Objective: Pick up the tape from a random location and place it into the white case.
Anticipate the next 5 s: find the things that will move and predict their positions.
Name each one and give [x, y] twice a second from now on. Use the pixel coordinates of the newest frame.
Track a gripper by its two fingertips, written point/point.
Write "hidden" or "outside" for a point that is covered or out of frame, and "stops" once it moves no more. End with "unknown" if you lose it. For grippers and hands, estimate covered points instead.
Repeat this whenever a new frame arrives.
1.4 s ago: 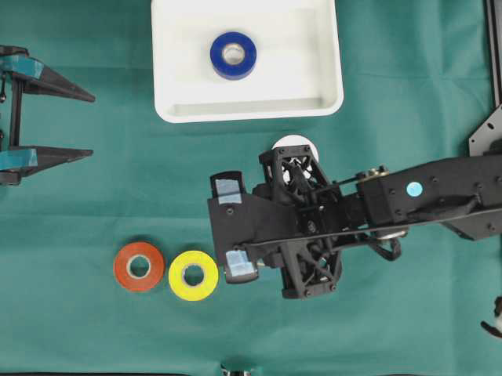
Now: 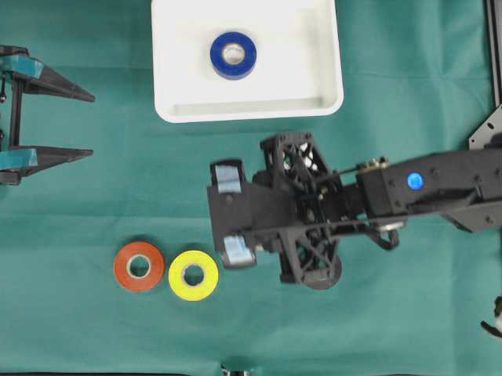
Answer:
teal tape roll: hidden hidden hidden [298, 17] [307, 28] [299, 42] [296, 51] [298, 56] stops
robot's right gripper: [259, 225]/[258, 201] [258, 126]/[262, 103] [283, 28]/[293, 8] outside [306, 15]/outside [294, 39]/[303, 23] [294, 40]/[303, 25] [290, 48]/[308, 17] [292, 36]/outside [322, 9]/outside [325, 9]/outside

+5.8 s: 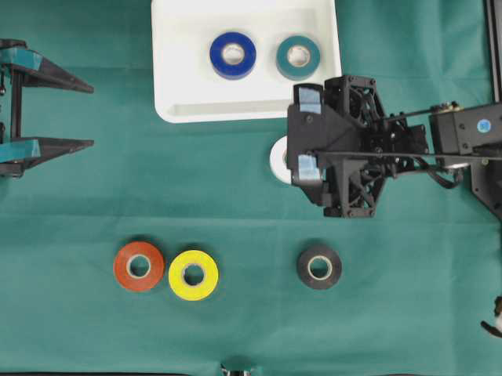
robot's left gripper: [93, 85]/[92, 148] [93, 85]/[92, 148] [93, 85]/[92, 148] [93, 85]/[92, 148] [95, 103]/[89, 166] [95, 127]/[82, 191] [127, 133]/[116, 195] [245, 163]/[235, 226] [338, 198]/[327, 264] [364, 203]/[353, 270] [347, 206]/[339, 268]
robot's right gripper: [295, 181]/[301, 123] [312, 179]/[316, 119] [375, 175]/[374, 112] [405, 167]/[402, 109] [404, 168]/[402, 110] [403, 168]/[401, 111] [403, 168]/[400, 111] [401, 169]/[399, 112] stops

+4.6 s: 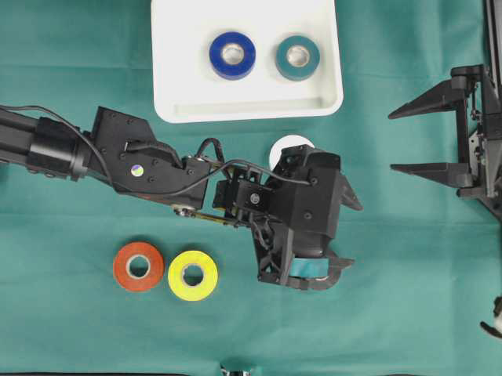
robot's left gripper: [363, 203]/[352, 269] [345, 207]/[337, 269] [344, 207]/[338, 269] [344, 213]/[339, 273] [334, 220]/[330, 272] [330, 223]/[327, 273] [329, 223]/[326, 273] [329, 227]/[326, 270] [327, 245]/[326, 256] stops

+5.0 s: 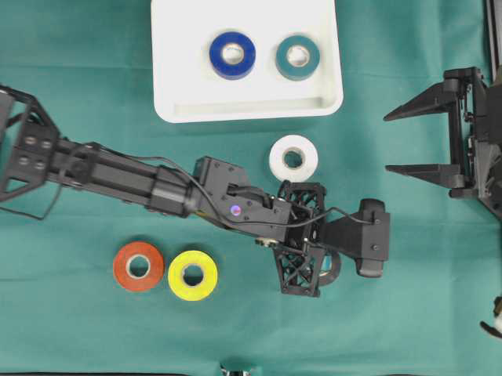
black tape roll: [319, 263] [330, 262] [336, 262] [337, 261] [338, 259] [314, 171] [291, 83] [271, 68] [222, 60] [206, 56] [198, 71]
robot's left gripper: [329, 247]/[328, 258] [336, 240]/[335, 254] [345, 238]/[343, 252] [348, 237]/[347, 252] [348, 236]/[346, 251] [336, 182]/[336, 196] [297, 53]/[300, 66] [276, 43]/[280, 55] [219, 35]/[223, 47] [204, 32]/[209, 43] [197, 49]/[201, 60]

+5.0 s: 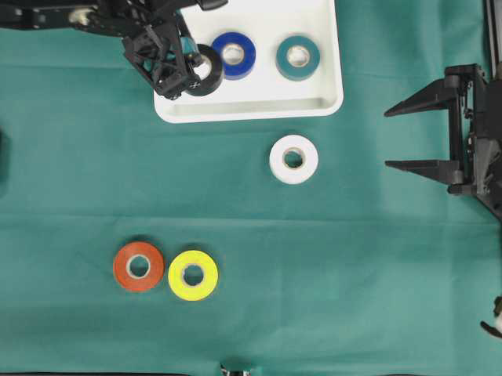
black tape roll: [198, 70] [197, 83] [199, 86] [202, 88] [203, 89] [203, 89] [203, 89] [203, 89] hidden [203, 89] [203, 89]
robot's left gripper: [197, 48]/[202, 59] [195, 64]/[200, 73] [196, 64]/[201, 74] [190, 46]/[212, 89] [191, 45]/[212, 88] [196, 21]/[218, 69] [199, 4]/[220, 57] [212, 46]/[225, 103] [222, 98]/[225, 159] [202, 88]/[204, 152] [155, 76]/[154, 144]

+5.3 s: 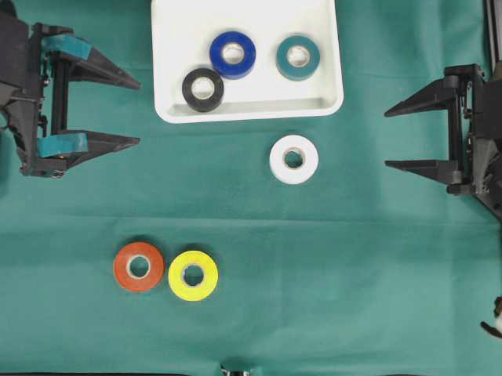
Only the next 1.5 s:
robot's left gripper: [140, 81]/[139, 147] [135, 87]/[133, 151] [133, 90]/[131, 154] [132, 91]/[130, 155]
robot's right gripper: [391, 166]/[391, 110] [391, 166]/[390, 110] [391, 165]/[388, 106] [393, 158]/[389, 96]

